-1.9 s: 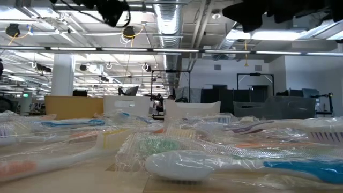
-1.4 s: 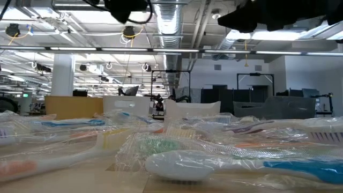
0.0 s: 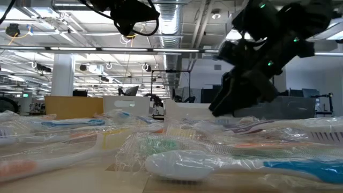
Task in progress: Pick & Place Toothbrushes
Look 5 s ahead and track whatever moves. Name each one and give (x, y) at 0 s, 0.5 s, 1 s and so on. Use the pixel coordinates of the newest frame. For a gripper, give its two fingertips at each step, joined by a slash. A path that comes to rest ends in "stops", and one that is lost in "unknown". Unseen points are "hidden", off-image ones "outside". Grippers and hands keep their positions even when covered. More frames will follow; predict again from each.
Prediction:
wrapped blue and white toothbrush: (196, 121) (196, 122) (196, 123) (195, 123) (193, 103) (200, 70) (204, 73) (197, 92) (194, 95) (192, 97) (192, 98)
robot's left gripper: (158, 16)/outside (152, 32)/(146, 16) (153, 30)/(147, 14) (154, 28)/(148, 12) (154, 28)/(148, 13) (154, 28)/(148, 13) (154, 28)/(148, 13) (154, 28)/(148, 13) (153, 30)/(146, 15) (146, 42)/(139, 29) (147, 41)/(140, 27)
robot's right gripper: (211, 117)/(208, 112) (209, 122)/(207, 117) (210, 124)/(208, 120) (209, 121)/(209, 121) (209, 101)/(209, 101) (217, 63)/(217, 63) (214, 68)/(214, 68) (206, 88)/(206, 88) (197, 93)/(197, 93) stops

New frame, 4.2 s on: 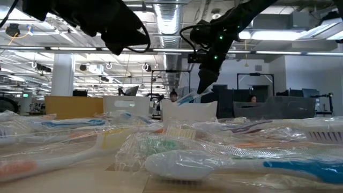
wrapped purple and white toothbrush: (213, 124) (213, 124) (213, 124) (213, 124) (213, 124) (213, 124) (213, 124) (213, 124) (213, 124) (213, 123) (208, 101)
robot's right gripper: (197, 93)/(197, 93) (196, 93)/(196, 93) (197, 95)/(197, 95) (196, 101)/(196, 100) (194, 91)/(196, 90) (208, 74)/(206, 74) (193, 100)/(189, 97) (191, 124)/(187, 121) (191, 126)/(188, 124) (188, 124)/(188, 124) (186, 112)/(186, 112)

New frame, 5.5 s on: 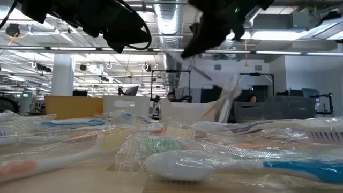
wrapped purple and white toothbrush: (201, 73) (199, 44) (199, 33) (199, 33) (198, 34) (196, 35) (186, 40) (156, 45) (139, 43) (129, 49) (122, 66)
wrapped orange and white toothbrush: (214, 106) (239, 115) (244, 122) stops
robot's left gripper: (149, 38)/(142, 26) (160, 15)/(157, 3) (165, 1)/outside outside outside outside (163, 5)/(163, 5) (141, 12)/(141, 12) (127, 8)/(127, 8) (129, 18)/(129, 18) (128, 47)/(128, 47)
robot's right gripper: (181, 53)/(181, 53) outside outside outside (177, 4)/(177, 5) (191, 18)/(187, 19) (225, 15)/(216, 17) outside outside/(233, 2) (252, 4)/(237, 13) (253, 9)/(239, 19)

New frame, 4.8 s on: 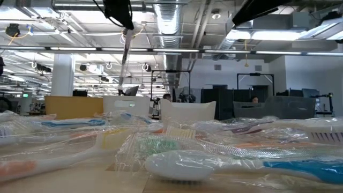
wrapped purple and white toothbrush: (125, 59) (117, 76) (125, 67) (131, 73) (130, 82) (130, 89) (128, 93) (129, 94) (125, 99) hidden hidden
robot's left gripper: (131, 32)/(131, 32) (130, 55)/(130, 55) (135, 35)/(135, 35) (143, 54)/(143, 54) (141, 64)/(141, 64) (140, 74)/(140, 74) (138, 80)/(139, 80) (141, 79)/(141, 79) (135, 86)/(137, 85) (139, 85)/(144, 82) (149, 43)/(153, 37)
robot's right gripper: (250, 11)/(237, 20) (255, 3)/(241, 15) (253, 4)/(240, 15) (254, 5)/(240, 16) (256, 13)/(242, 22) (255, 13)/(242, 22) (255, 13)/(242, 22) (255, 13)/(242, 22) (255, 13)/(242, 22) (255, 14)/(243, 23) (267, 31)/(252, 35)

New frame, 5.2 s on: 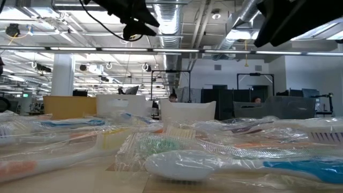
wrapped green and white toothbrush: (149, 124) (149, 124) (149, 124) (149, 124) (149, 124) (149, 124) (149, 124) (151, 123) (168, 98) (198, 82) (221, 74)
wrapped grey and white toothbrush: hidden hidden hidden hidden hidden hidden hidden hidden (152, 108) (167, 106) (181, 104)
robot's left gripper: (156, 34)/(158, 25) (149, 9)/outside (144, 5)/outside (147, 16)/outside (147, 17)/(137, 0) (147, 17)/(137, 0) (147, 17)/(137, 0) (147, 17)/(137, 1) (146, 19)/(137, 3) stops
robot's right gripper: (275, 43)/(259, 45) (251, 57)/(242, 56) (218, 69)/(219, 69) (179, 83)/(177, 80) (173, 127)/(170, 122) (173, 128)/(171, 124) (173, 127)/(173, 126) (178, 124)/(178, 124) (197, 89)/(197, 89) (234, 77)/(234, 77) (248, 65)/(248, 65)

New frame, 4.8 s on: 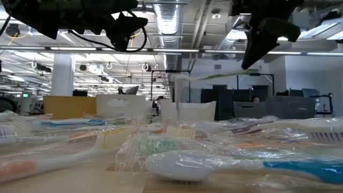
wrapped green and white toothbrush: (218, 76) (226, 71) (242, 64) (261, 56) (269, 66) (272, 88) (267, 102) (268, 94) (278, 98) (284, 104) (284, 110)
dark grey bin: (275, 110) (275, 110) (275, 110) (275, 110) (275, 110) (275, 110) (278, 110) (279, 110) (279, 110) stops
robot's left gripper: (146, 21)/(136, 5) (146, 21)/(136, 5) (146, 21)/(136, 5) (146, 23)/(136, 7) (146, 24)/(136, 9) (148, 28)/(141, 14) (148, 31)/(140, 17) (148, 32)/(140, 18) stops
robot's right gripper: (243, 67)/(243, 67) (252, 64)/(252, 64) (262, 47)/(262, 47) (282, 44)/(282, 44) (297, 63)/(297, 63) (291, 84)/(291, 84) (288, 98)/(288, 98) (283, 88)/(283, 88) (299, 92)/(299, 92) (303, 96)/(303, 96) (300, 97)/(304, 95)

